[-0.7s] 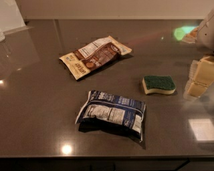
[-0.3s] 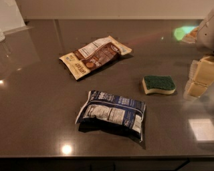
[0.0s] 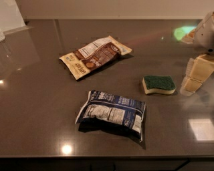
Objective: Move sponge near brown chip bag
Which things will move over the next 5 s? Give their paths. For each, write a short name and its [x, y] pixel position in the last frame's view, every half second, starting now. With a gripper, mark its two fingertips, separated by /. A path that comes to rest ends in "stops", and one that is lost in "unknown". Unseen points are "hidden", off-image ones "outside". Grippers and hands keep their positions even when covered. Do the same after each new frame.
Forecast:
green and yellow sponge: [159, 85] [159, 85] [159, 85] [159, 85] [159, 85] [159, 85] [159, 85] [158, 84] [157, 80] [148, 72] [138, 65]
robot gripper: [185, 94]/[182, 41] [184, 93]/[180, 41] [184, 93]/[179, 45] [182, 94]/[177, 50] [176, 98]/[172, 57] [170, 102]/[166, 62] [164, 99]/[160, 67] [159, 94]/[156, 71] [156, 85]/[154, 71] [147, 77]/[145, 63] [136, 70]/[135, 57]

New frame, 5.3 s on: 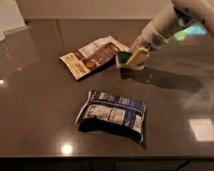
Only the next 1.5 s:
green and yellow sponge: [130, 60] [127, 57] [127, 56] [126, 55]
robot gripper: [129, 65]/[128, 53] [125, 62]/[126, 50] [124, 60]/[126, 49] [124, 59]/[127, 48]

